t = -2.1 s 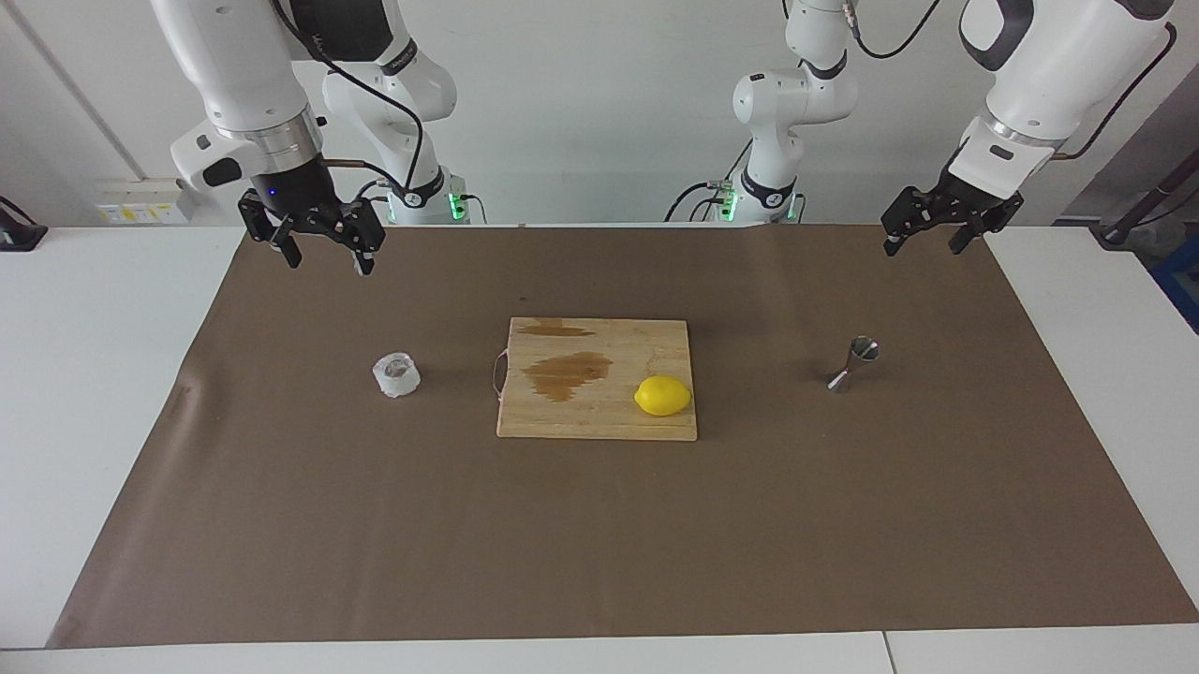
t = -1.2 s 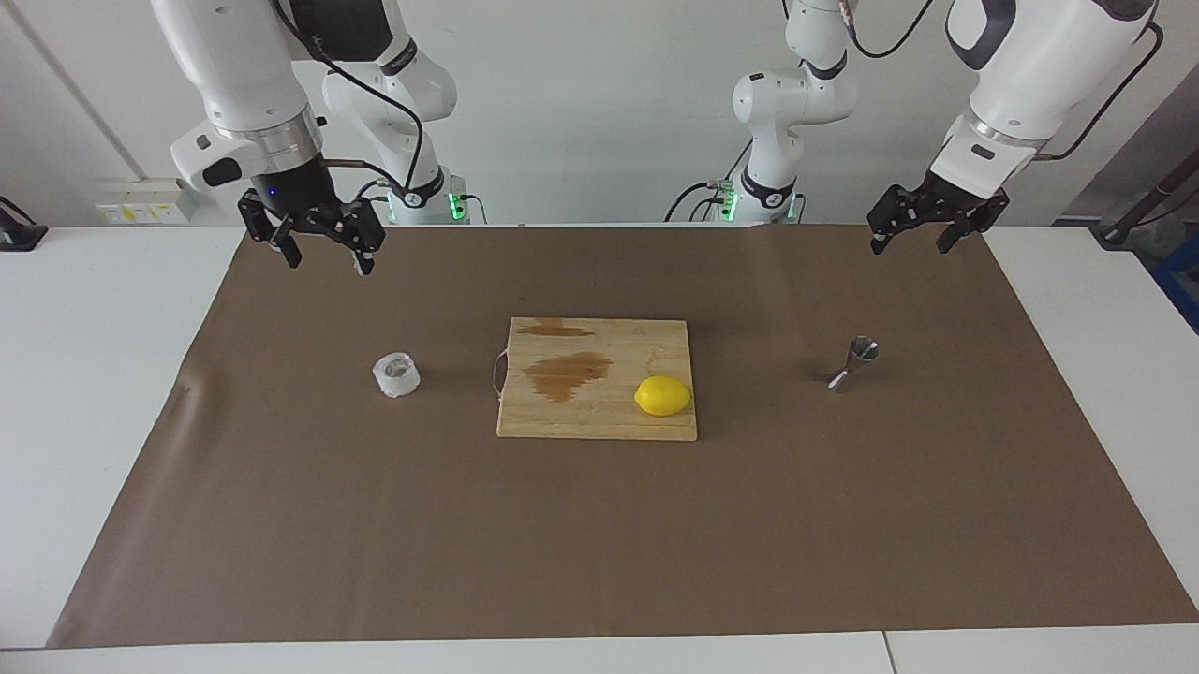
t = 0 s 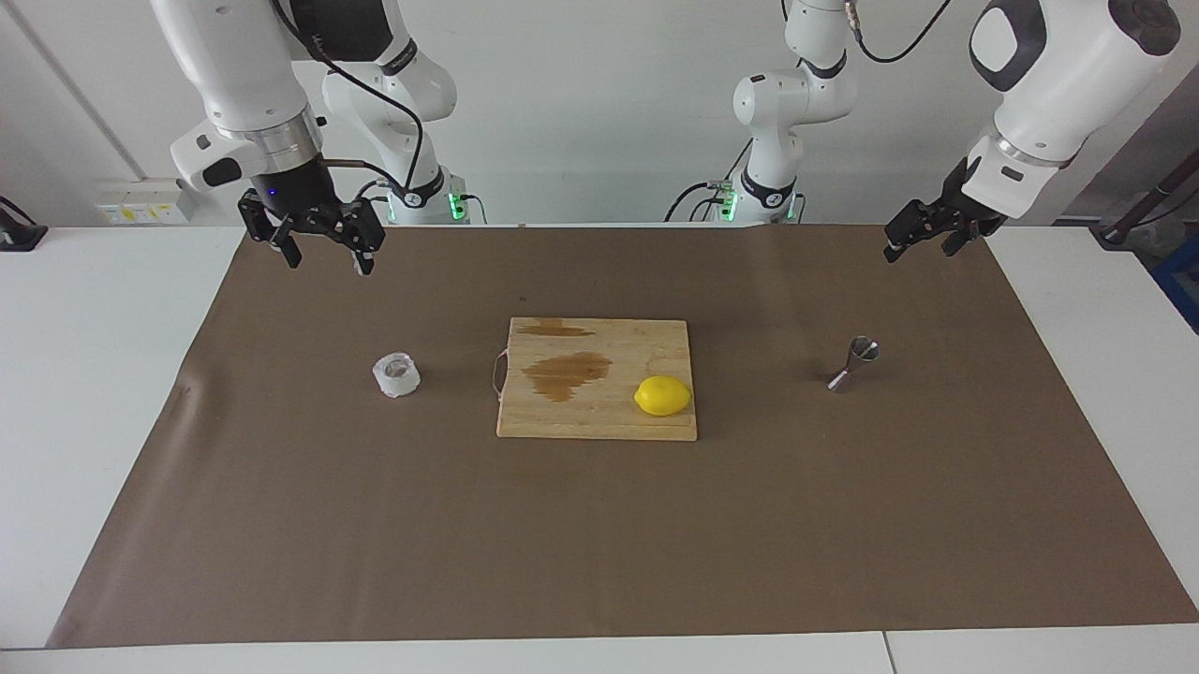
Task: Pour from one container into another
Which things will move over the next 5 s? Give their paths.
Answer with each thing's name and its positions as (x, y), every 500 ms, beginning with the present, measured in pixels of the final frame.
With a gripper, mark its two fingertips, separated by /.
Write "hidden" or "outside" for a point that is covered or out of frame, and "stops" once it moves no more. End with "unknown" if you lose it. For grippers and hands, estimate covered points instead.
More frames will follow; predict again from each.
robot's left gripper: (894, 257)/(947, 250) (888, 295)/(923, 284) (876, 329)/(898, 309) (883, 348)/(886, 319) (878, 354)/(869, 323) (874, 356)/(860, 324) (877, 356)/(863, 324) (883, 353)/(868, 321) (889, 352)/(873, 319) (892, 370)/(870, 334) (879, 377)/(857, 340)

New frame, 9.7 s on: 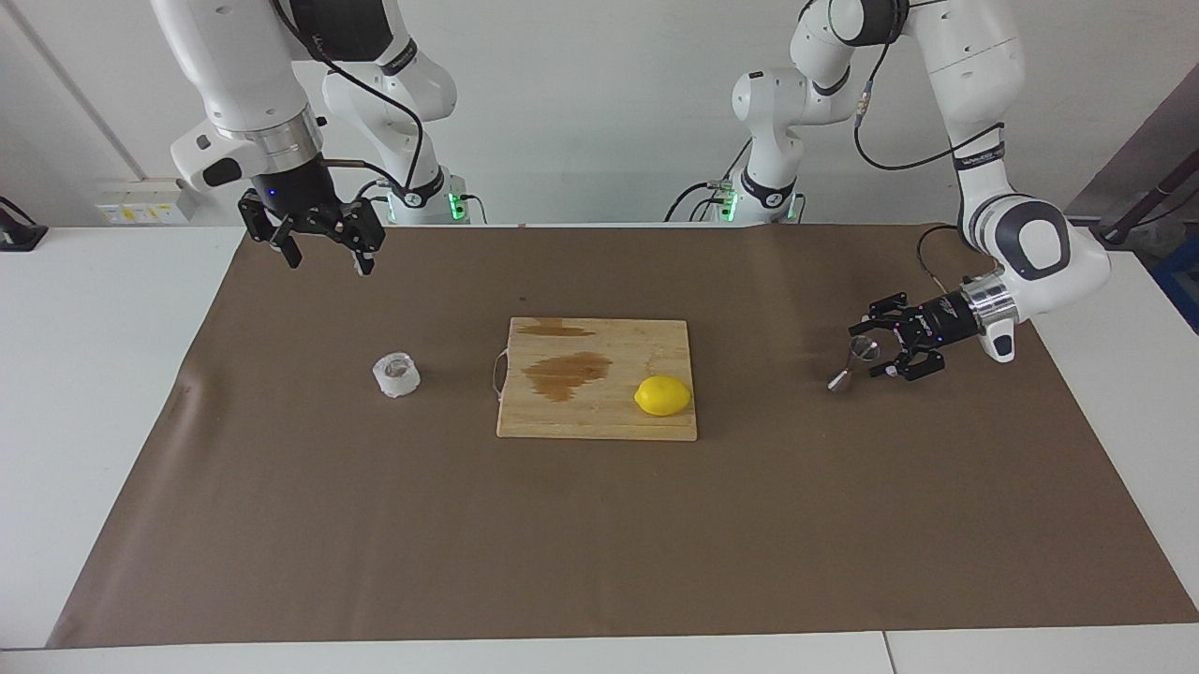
metal jigger: (854, 363) (852, 363) (825, 360) (778, 352) (682, 352) (598, 345) (572, 339) (559, 336) stops
robot's left gripper: (873, 373)/(854, 336) (864, 367)/(853, 345) (859, 367)/(848, 345) (790, 353)/(782, 330) (695, 355)/(687, 331) (604, 348)/(592, 325) (568, 341)/(556, 319) (561, 342)/(551, 321) (569, 350)/(551, 313) (560, 342)/(542, 304) (593, 346)/(570, 310)

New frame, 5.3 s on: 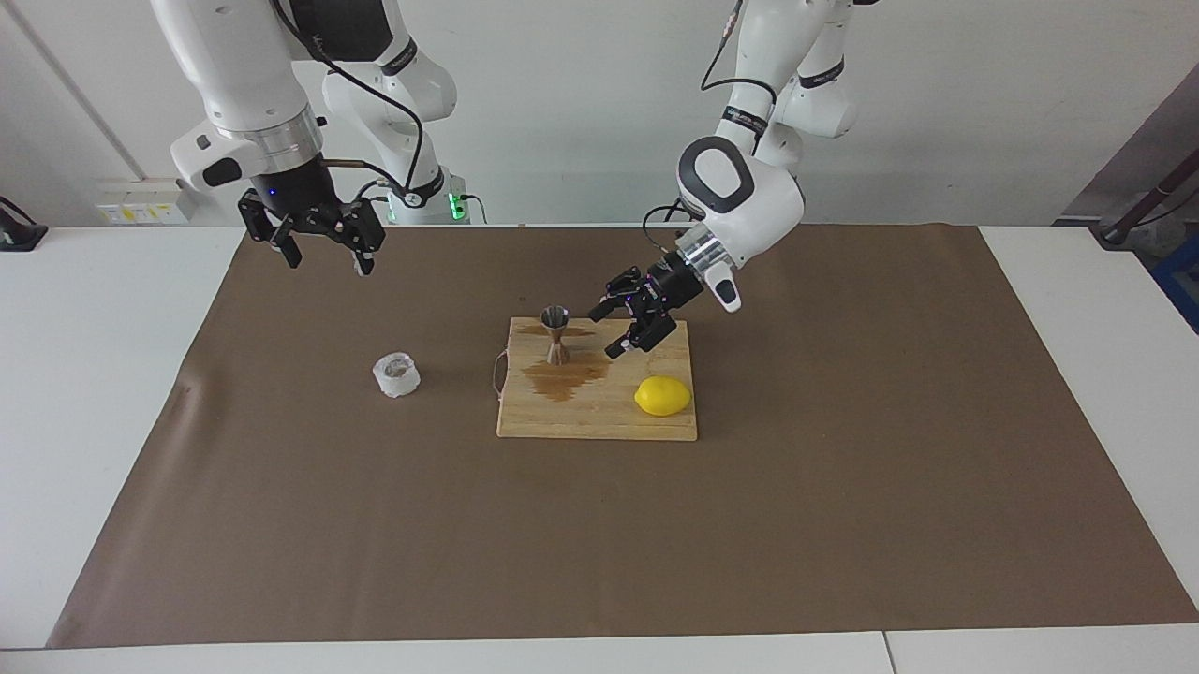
small clear cup: (395, 374) (395, 374) (395, 374) (395, 374) (395, 374) (395, 374) (395, 374) (397, 374) (399, 374) (438, 360) (476, 351)
robot's left gripper: (611, 354)/(594, 321) (637, 344)/(644, 315) (680, 325)/(717, 307) (737, 305)/(788, 292) (844, 284)/(897, 273) (878, 272)/(932, 261) (870, 250)/(926, 240) (876, 249)/(932, 240) stops
robot's right gripper: (299, 262)/(366, 269) (301, 267)/(371, 267) (322, 307)/(384, 282) (352, 334)/(391, 295) (362, 374)/(381, 331) (387, 393)/(396, 350) (389, 395)/(398, 353) (392, 396)/(400, 359) (398, 389)/(403, 367) (437, 375)/(443, 352) (489, 363)/(496, 341)

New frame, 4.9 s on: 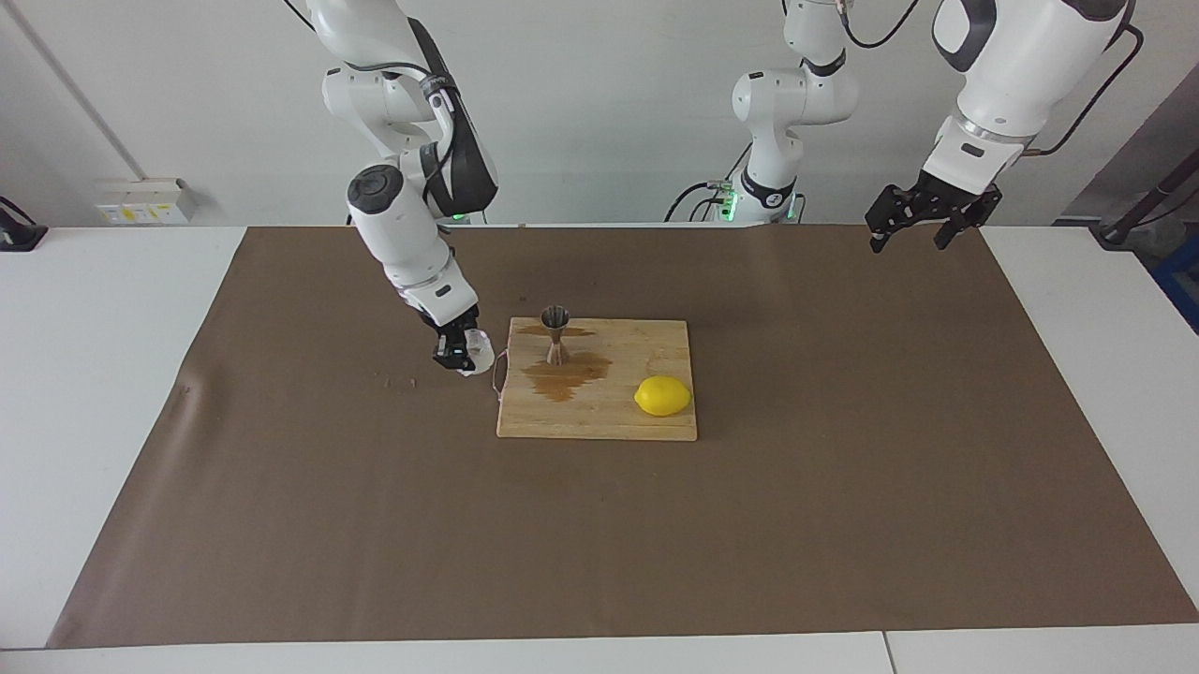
small clear cup: (472, 352) (506, 341) (520, 330) (524, 327) (524, 322) (526, 318) (526, 318) (526, 318) (532, 312) stops
robot's right gripper: (484, 365)/(490, 343) (507, 353)/(514, 332) (518, 344)/(523, 326) (522, 343)/(523, 326) (525, 334)/(520, 320) (528, 332)/(522, 319) (527, 332)/(522, 319) (530, 327)/(525, 315) (533, 325)/(529, 313) stops

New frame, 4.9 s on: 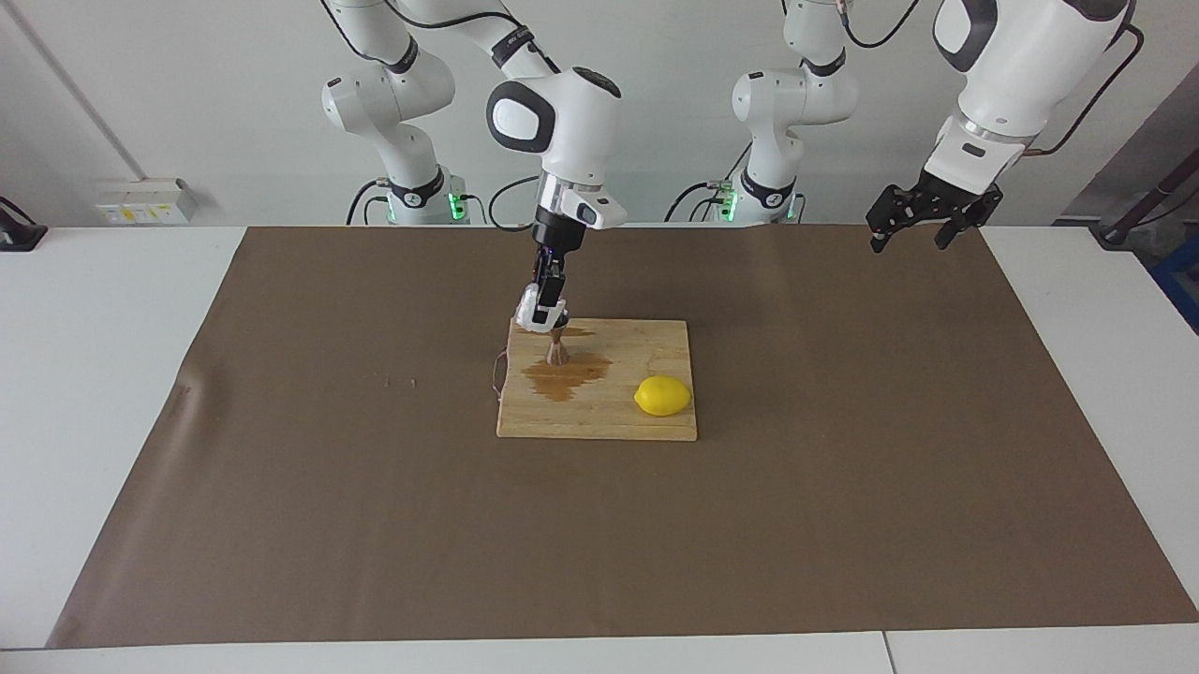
small clear cup: (540, 309) (529, 312) (498, 323) (407, 359) (395, 369) stops
robot's right gripper: (536, 323)/(535, 308) (515, 331)/(520, 312) (451, 352)/(456, 329) (402, 375)/(407, 352) (393, 389)/(398, 358) (379, 377)/(390, 334) (326, 340)/(363, 296) (312, 317)/(370, 284) (325, 294)/(396, 281) stops

